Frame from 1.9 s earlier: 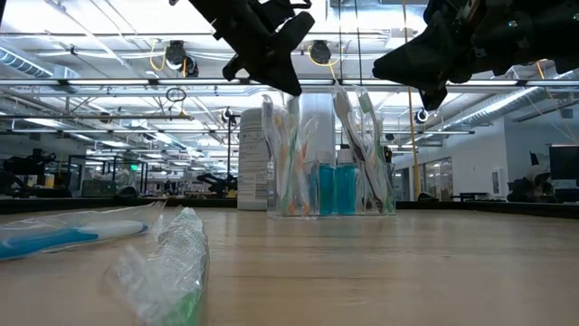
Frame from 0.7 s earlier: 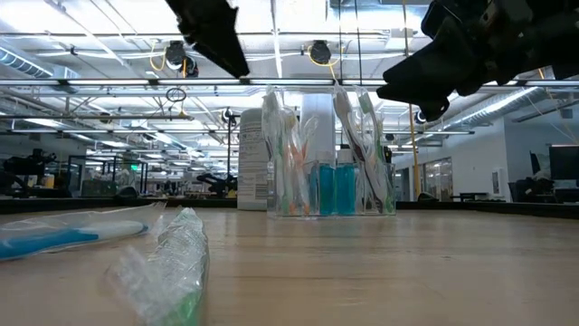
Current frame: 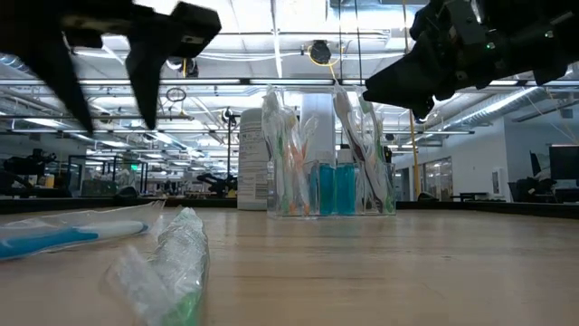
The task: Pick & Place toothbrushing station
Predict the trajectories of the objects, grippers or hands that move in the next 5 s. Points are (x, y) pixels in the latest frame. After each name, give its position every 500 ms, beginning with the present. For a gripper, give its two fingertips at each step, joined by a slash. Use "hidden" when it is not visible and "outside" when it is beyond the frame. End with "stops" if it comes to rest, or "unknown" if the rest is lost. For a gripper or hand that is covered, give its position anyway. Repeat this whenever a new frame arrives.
wrapped blue and white toothbrush: (61, 235) (65, 241) (66, 244) (246, 22) (266, 59) (285, 95) (301, 128) (301, 142) (303, 144) (305, 148) (307, 151)
robot's left gripper: (152, 130)/(97, 134) (97, 241)/(33, 259) (94, 250)/(81, 253) (251, 22)/(249, 22) (320, 3)/(321, 3) (308, 101)/(309, 101) (303, 124)/(305, 123) (300, 150)/(303, 149) (304, 150)/(308, 149) (293, 118)/(309, 112) (271, 71)/(272, 60)

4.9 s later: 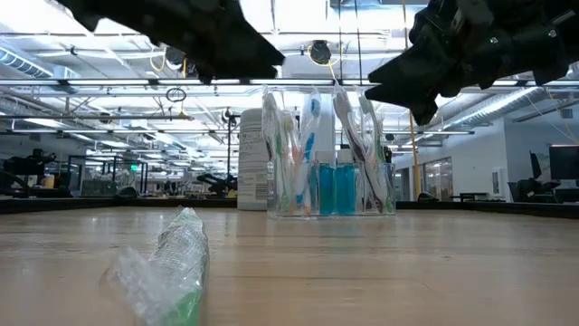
wrapped green and white toothbrush: (174, 272) (170, 274) (166, 277) (165, 272) (254, 228) (314, 181) (355, 143) (371, 136) (370, 128) (370, 124) (378, 107)
robot's left gripper: (277, 72)/(283, 60) (188, 134)/(191, 104) (173, 231)/(193, 200) (223, 228)/(234, 212) (282, 171)/(283, 169) (336, 93)/(336, 92) (359, 74)/(359, 73) (360, 77)/(360, 76) (358, 57)/(359, 56) (358, 61)/(360, 56) (286, 52)/(288, 35)
robot's right gripper: (367, 88)/(365, 103) (370, 77)/(366, 93) (371, 80)/(367, 96) (370, 80)/(367, 96) (371, 80)/(367, 96) (370, 78)/(367, 95) (356, 81)/(352, 100) (355, 86)/(352, 104) (358, 89)/(354, 103) (357, 95)/(356, 98) (365, 71)/(364, 72)

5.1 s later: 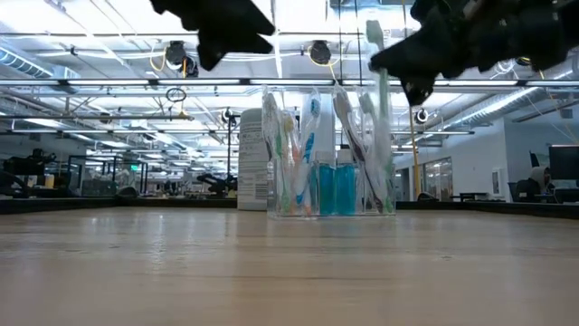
wrapped green and white toothbrush: (381, 101) (381, 91) (369, 142) (371, 151) stops
wrapped teal and white toothbrush: hidden hidden hidden hidden hidden hidden hidden hidden hidden (86, 150) (178, 110)
robot's left gripper: (271, 50)/(273, 33) (261, 53)/(265, 40) (256, 53)/(259, 39) (244, 58)/(247, 45) (241, 60)/(244, 46) (157, 66)/(149, 43) outside outside outside (2, 185)/outside (304, 14)/(304, 13)
robot's right gripper: (368, 71)/(368, 72) (378, 65)/(378, 65) (360, 126)/(361, 126) (361, 145)/(363, 146) (365, 138)/(369, 143) (373, 111)/(377, 117) (373, 109)/(376, 115) (371, 106)/(374, 111) (367, 97)/(370, 103) (363, 89)/(366, 94) (347, 45)/(345, 55)

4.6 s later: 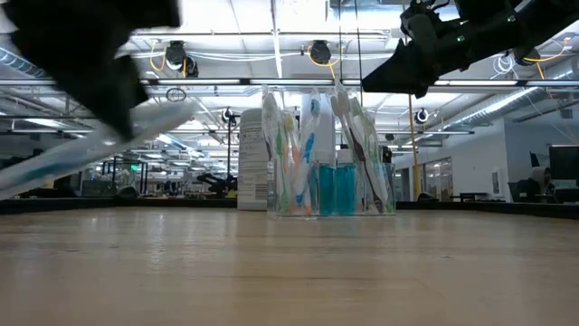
wrapped teal and white toothbrush: (86, 150) (201, 100) (316, 50) (316, 53) (316, 57) (328, 54) (361, 84) (375, 119) (377, 146) (377, 155) (377, 155)
robot's left gripper: (124, 142)/(123, 141) (313, 8)/(314, 8) outside outside outside (323, 16)/(324, 14) (320, 27)/(325, 17) (319, 30)/(325, 19) (319, 30)/(325, 19) (319, 32)/(324, 20) (315, 46)/(321, 34)
robot's right gripper: (363, 90)/(365, 94) (344, 44)/(342, 54) (348, 27)/(343, 39) (328, 26)/(324, 40) (322, 27)/(321, 33) (328, 33)/(328, 34) (362, 62)/(362, 63) (375, 99)/(376, 100) (372, 149)/(373, 150) (370, 153)/(374, 156) (372, 139)/(376, 143)

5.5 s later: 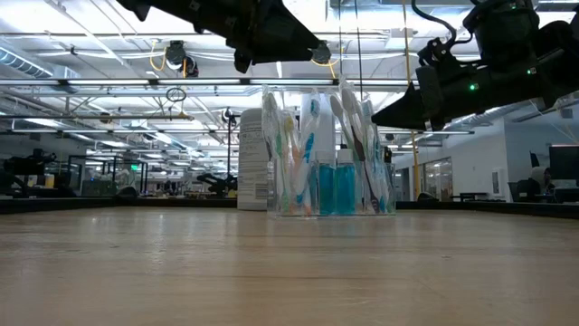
robot's left gripper: (312, 55)/(317, 44) (304, 39)/(308, 25) outside outside outside outside outside (137, 41)/(127, 33) (140, 57)/(130, 49) (139, 76)/(129, 68) (140, 72)/(129, 63)
robot's right gripper: (373, 127)/(376, 130) (371, 122)/(372, 126) (394, 70)/(392, 76) (418, 28)/(415, 37) (448, 13)/(442, 22) (473, 5)/(466, 16) (480, 8)/(473, 20) (464, 41)/(455, 52) (458, 64)/(450, 74) (458, 105)/(451, 115) (458, 106)/(451, 115)

